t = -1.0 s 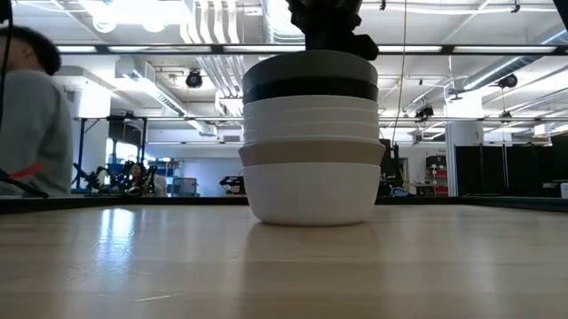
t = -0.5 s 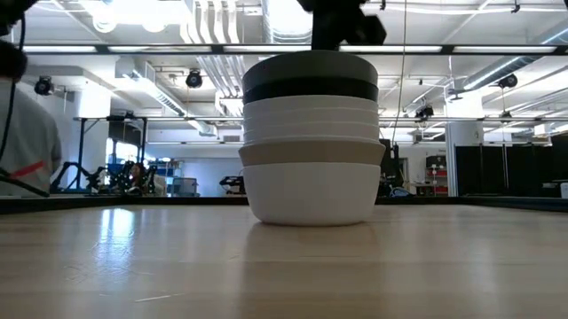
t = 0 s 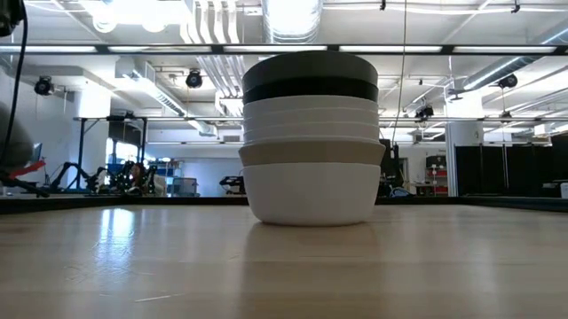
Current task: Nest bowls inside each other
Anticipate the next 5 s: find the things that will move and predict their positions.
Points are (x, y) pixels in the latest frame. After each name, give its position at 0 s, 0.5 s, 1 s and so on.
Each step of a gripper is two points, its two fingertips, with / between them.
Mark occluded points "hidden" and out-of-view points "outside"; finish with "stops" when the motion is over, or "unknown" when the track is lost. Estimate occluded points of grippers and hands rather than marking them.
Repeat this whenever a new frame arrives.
taupe bowl: hidden hidden hidden hidden hidden (278, 6) (285, 39) (293, 71) (288, 95) stops
stack of nested bowls: (311, 138) (311, 138) (311, 138) (311, 138) (311, 138) (310, 139) (303, 144) (295, 148) (288, 154) stops
robot's left gripper: outside outside outside outside outside outside (295, 80)/(295, 80) (284, 85)/(286, 83) (276, 50)/(282, 42) (296, 34)/(300, 22) outside

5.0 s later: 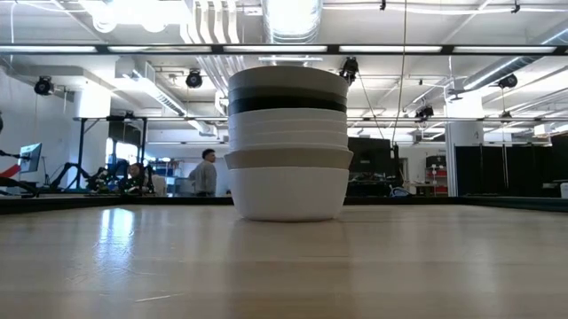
robot's left gripper: outside outside outside outside outside (146, 44)/(142, 30) (142, 62)/(138, 47) (144, 75)/(141, 60) (144, 80)/(142, 65) stops
robot's right gripper: outside outside outside outside (468, 4)/(466, 8) (446, 43)/(445, 46) (441, 86)/(440, 89) stops

